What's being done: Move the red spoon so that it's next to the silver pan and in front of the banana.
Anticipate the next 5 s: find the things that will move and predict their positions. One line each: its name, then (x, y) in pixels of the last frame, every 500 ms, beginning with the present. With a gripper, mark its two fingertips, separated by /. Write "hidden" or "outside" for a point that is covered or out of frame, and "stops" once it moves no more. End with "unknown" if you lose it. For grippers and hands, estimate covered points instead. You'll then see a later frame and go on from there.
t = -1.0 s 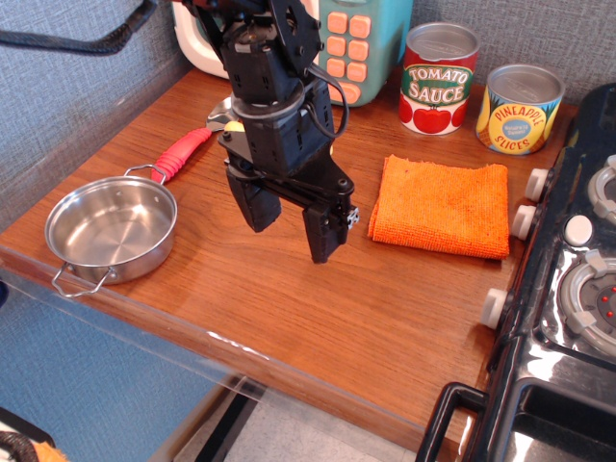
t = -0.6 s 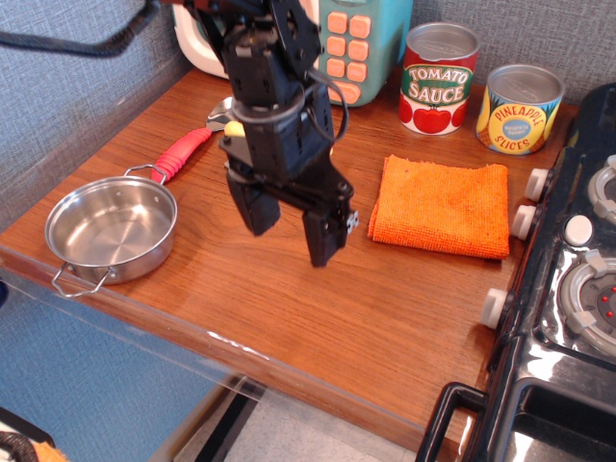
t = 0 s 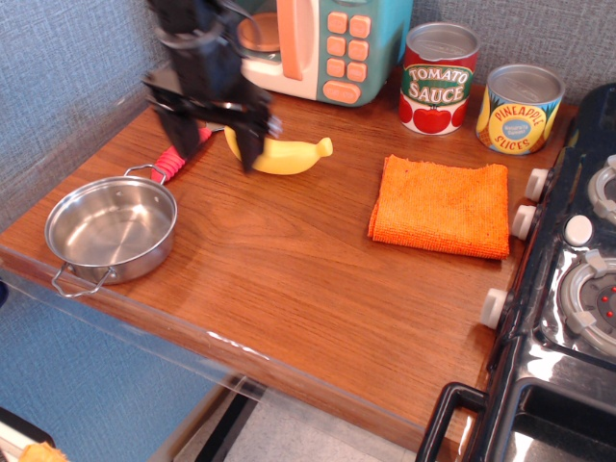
red-handled spoon: (197, 138) (197, 138) (197, 138) (194, 137) (191, 137) (192, 95) (197, 25) (237, 130) (277, 235) (270, 247) (272, 260)
black gripper: (188, 157)/(247, 169) (140, 146)/(194, 152) (143, 146)/(198, 151) (152, 153)/(194, 158) (161, 160)/(191, 165) (163, 119)/(194, 123) (166, 50)/(202, 55) (201, 156)/(238, 166) (237, 263)/(274, 277) (229, 270)/(275, 286) (230, 278)/(290, 297)

